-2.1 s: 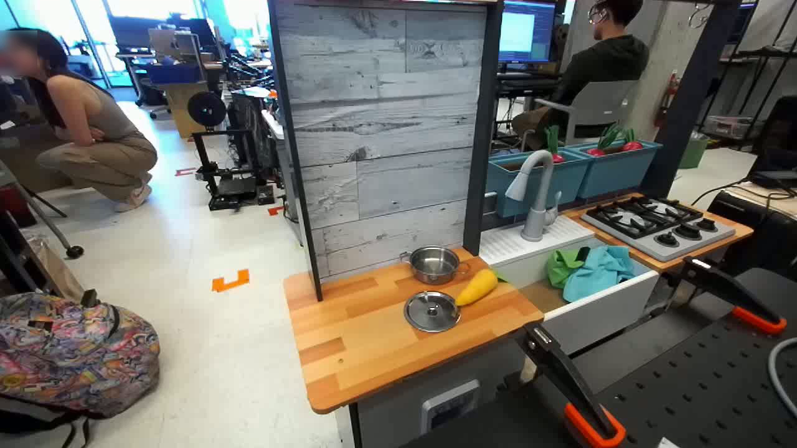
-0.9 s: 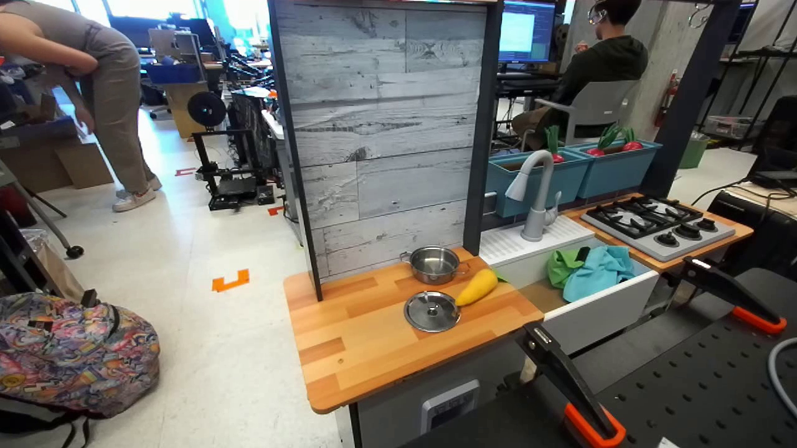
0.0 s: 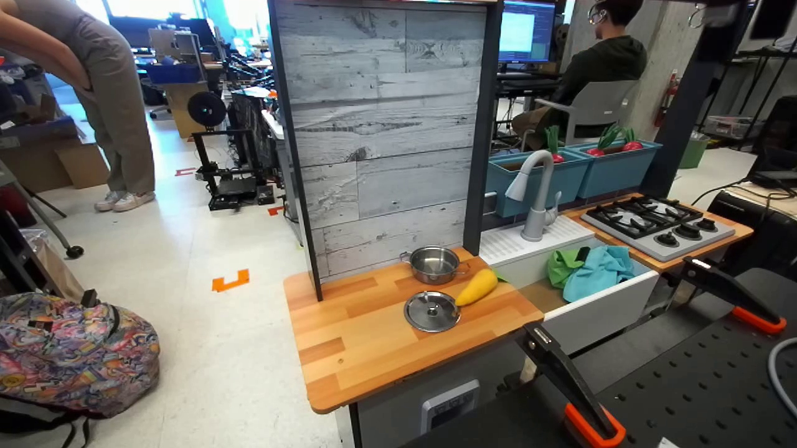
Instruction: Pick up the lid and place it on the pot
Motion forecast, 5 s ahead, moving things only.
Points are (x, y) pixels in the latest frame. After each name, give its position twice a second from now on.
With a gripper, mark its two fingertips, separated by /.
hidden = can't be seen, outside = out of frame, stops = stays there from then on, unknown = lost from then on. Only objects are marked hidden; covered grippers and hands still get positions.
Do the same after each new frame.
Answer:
round silver pot lid: (432, 311) (432, 311) (432, 311) (432, 311) (432, 311) (432, 311) (430, 311) (425, 310) (423, 308) (423, 300) (433, 283)
gripper: (764, 37)/(714, 59) (598, 155)/(554, 172) (508, 227)/(469, 244) (472, 265)/(434, 282) (455, 282)/(415, 302) (449, 293)/(410, 315) (441, 304)/(417, 318) (431, 305)/(423, 310) (430, 303)/(422, 309) (430, 292)/(422, 298) (437, 277)/(429, 282)

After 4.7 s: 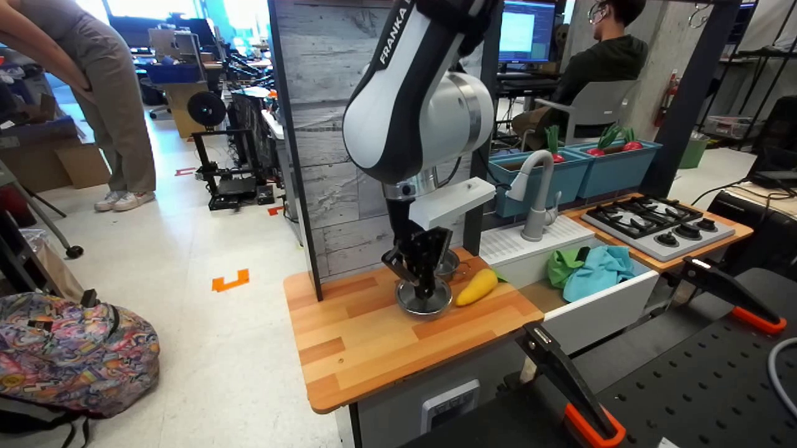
round silver pot lid: (423, 296) (437, 276) (448, 259) (447, 259) (444, 262) (440, 266) (438, 265) stops
gripper: (431, 288)/(423, 293) (444, 271)/(436, 275) (455, 253)/(447, 257) (455, 247)/(447, 250) (452, 258)/(444, 260) (449, 262)/(441, 265) (446, 263)/(437, 265) (442, 257)/(433, 258) (448, 256)/(435, 258) (460, 254)/(424, 259) (460, 252)/(418, 258)

